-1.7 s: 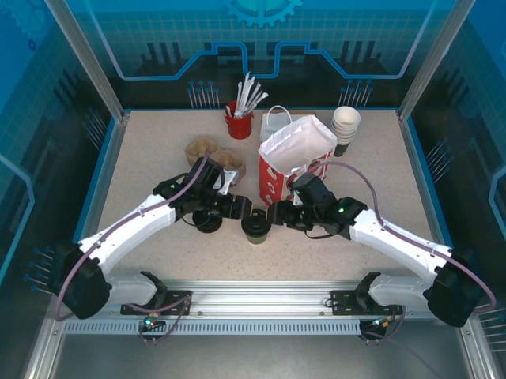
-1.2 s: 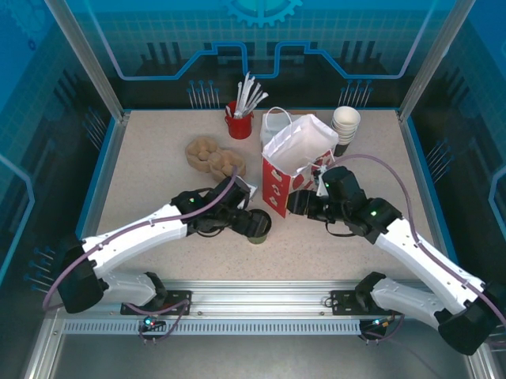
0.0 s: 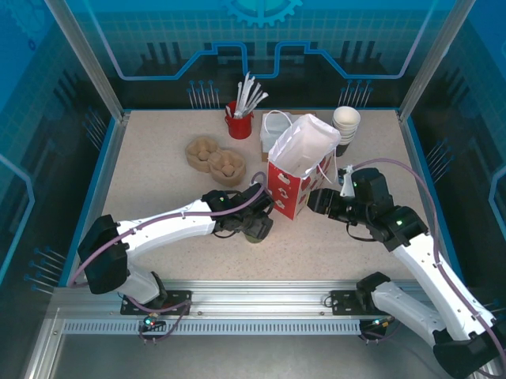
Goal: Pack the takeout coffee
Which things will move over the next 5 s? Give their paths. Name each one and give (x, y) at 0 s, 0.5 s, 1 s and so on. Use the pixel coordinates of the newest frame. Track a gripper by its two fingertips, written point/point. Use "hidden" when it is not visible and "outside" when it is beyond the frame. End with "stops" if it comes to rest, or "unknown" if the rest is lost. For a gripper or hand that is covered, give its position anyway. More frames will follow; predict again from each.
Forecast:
green cup with black lid: (255, 225) (246, 221) (237, 216) stops
robot's left gripper: (244, 215)/(263, 226) (230, 209)/(250, 217) (221, 206)/(248, 216) (201, 179)/(230, 180) (188, 169)/(208, 158) (187, 162)/(198, 152) (187, 158)/(198, 149) (185, 158)/(196, 151) (186, 157)/(195, 152) stops
robot's right gripper: (309, 199)/(322, 203) (311, 199)/(324, 203) (314, 199)/(328, 204) (325, 183)/(338, 187) (319, 175)/(332, 179) (319, 172)/(332, 176) (322, 170)/(335, 175) (322, 171)/(335, 176) stops

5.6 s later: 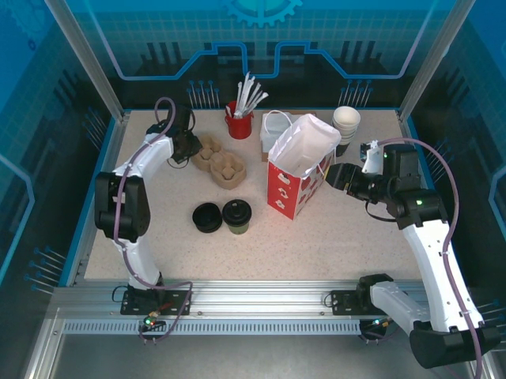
robot's left gripper: (189, 153)/(192, 152) (187, 147)/(190, 145) (183, 150)/(195, 144) (185, 155)/(196, 150) (187, 157)/(194, 153) (189, 153)/(192, 152) (191, 148)/(193, 147) (193, 147)/(194, 147) (191, 156)/(191, 156) (194, 151)/(194, 150) (195, 142)/(195, 141)

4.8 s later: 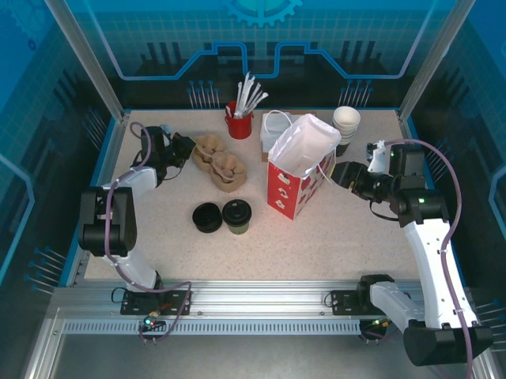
brown pulp cup carrier: (219, 159) (218, 154) (216, 143) (220, 124) (245, 117) (259, 118) (262, 118) (267, 118) (277, 119) (263, 148) (263, 152)
robot's left gripper: (194, 144)/(195, 143) (195, 138)/(195, 138) (190, 123)/(191, 123) (191, 98)/(192, 98) (219, 87)/(219, 87) (232, 85)/(232, 85) (234, 84)/(234, 84) (232, 86)/(236, 82) (226, 101)/(237, 106) (257, 131)/(266, 149) (258, 142)/(266, 163)
robot's right gripper: (331, 172)/(343, 179) (332, 171)/(343, 178) (332, 169)/(343, 176) (324, 147)/(334, 150) (293, 138)/(299, 135) (286, 141)/(288, 136) (284, 140)/(285, 138) (288, 139)/(288, 139) (298, 143)/(298, 143) (283, 165)/(284, 165) (282, 170)/(282, 170)

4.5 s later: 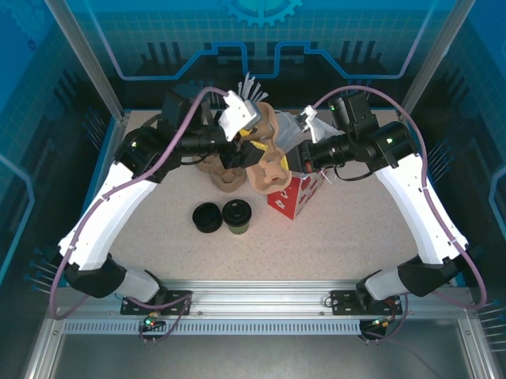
red and white paper bag: (301, 166) (301, 166) (301, 166) (301, 166) (301, 166) (301, 166) (301, 166) (301, 167) (301, 172) (302, 180) (302, 181)
brown pulp cup carrier: (263, 148) (263, 152) (263, 155) (264, 156) (264, 155) (259, 152) (255, 149) (258, 150) (268, 152) (282, 155) (289, 164)
robot's left gripper: (257, 131)/(267, 148) (258, 142)/(266, 163) (262, 147)/(268, 165) (264, 147)/(269, 163) (263, 148)/(267, 161) (257, 144)/(263, 156) (254, 141)/(260, 153) (256, 142)/(262, 154) (267, 140)/(272, 152) (282, 145)/(287, 157) (291, 155)/(295, 166)
robot's right gripper: (284, 165)/(284, 165) (282, 170)/(282, 170) (281, 171)/(282, 171) (282, 171)/(282, 171) (283, 172)/(291, 171) (318, 161)/(335, 164) (314, 157)/(331, 161) (318, 162)/(324, 163) (325, 165)/(326, 165) (321, 169)/(322, 169) (320, 169)/(320, 169)

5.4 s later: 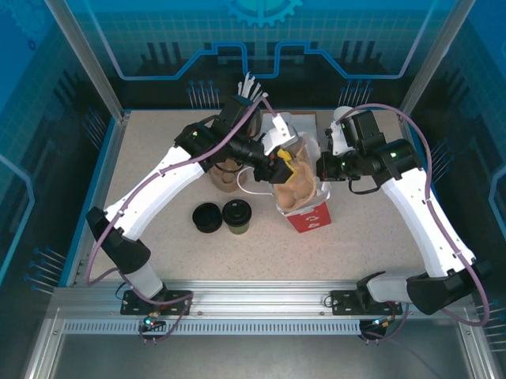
red and white paper bag: (300, 182) (296, 186) (295, 195) (297, 199) (300, 198) (304, 199) (309, 200) (312, 200) (311, 199) (310, 197) (308, 184)
brown pulp cup carrier: (291, 171) (289, 178) (291, 185) (294, 191) (297, 194) (301, 195) (307, 196) (310, 196) (308, 198) (306, 198) (308, 189)
robot's left gripper: (293, 166)/(296, 175) (290, 174)/(293, 182) (291, 177)/(294, 185) (294, 185)/(297, 193) (298, 189)/(301, 197) (304, 192)/(307, 201) (308, 192)/(311, 201) (310, 190)/(313, 201) (311, 182)/(316, 198) (307, 168)/(315, 187) (289, 158)/(300, 179)
robot's right gripper: (319, 170)/(319, 170) (317, 174)/(317, 174) (313, 180)/(313, 180) (314, 185)/(314, 185) (318, 186)/(319, 186) (322, 187)/(322, 187) (329, 189)/(329, 189) (333, 188)/(333, 188) (332, 188)/(333, 188) (331, 186)/(332, 186) (330, 181)/(331, 181)

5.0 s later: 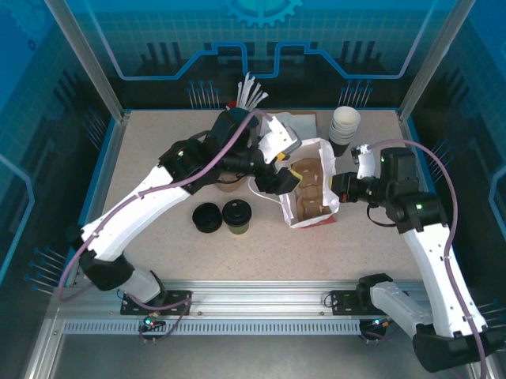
red and white paper bag: (308, 184) (304, 186) (308, 178) (309, 181) (309, 185) (308, 189) (306, 189) (303, 190) (303, 196) (306, 199) (307, 201)
brown pulp cup carrier: (308, 189) (293, 184) (305, 183) (309, 187) (307, 192) (306, 196) (305, 198) (303, 201) (303, 208) (304, 212) (304, 214)
robot's left gripper: (289, 158)/(301, 178) (277, 162)/(292, 181) (290, 161)/(305, 171) (311, 174)/(322, 175) (305, 193)/(312, 194) (308, 202)/(315, 203) (307, 205)/(315, 206) (305, 204)/(312, 205) (302, 211)/(309, 212) (301, 221)/(308, 221) (302, 223)/(308, 223)
robot's right gripper: (330, 181)/(331, 181) (326, 181)/(326, 181) (332, 172)/(333, 172) (333, 176)/(333, 176) (332, 181)/(332, 181) (329, 185)/(330, 185) (328, 186)/(328, 186) (323, 188)/(324, 189) (321, 188)/(322, 189) (322, 191)/(323, 192) (322, 192)/(322, 193)

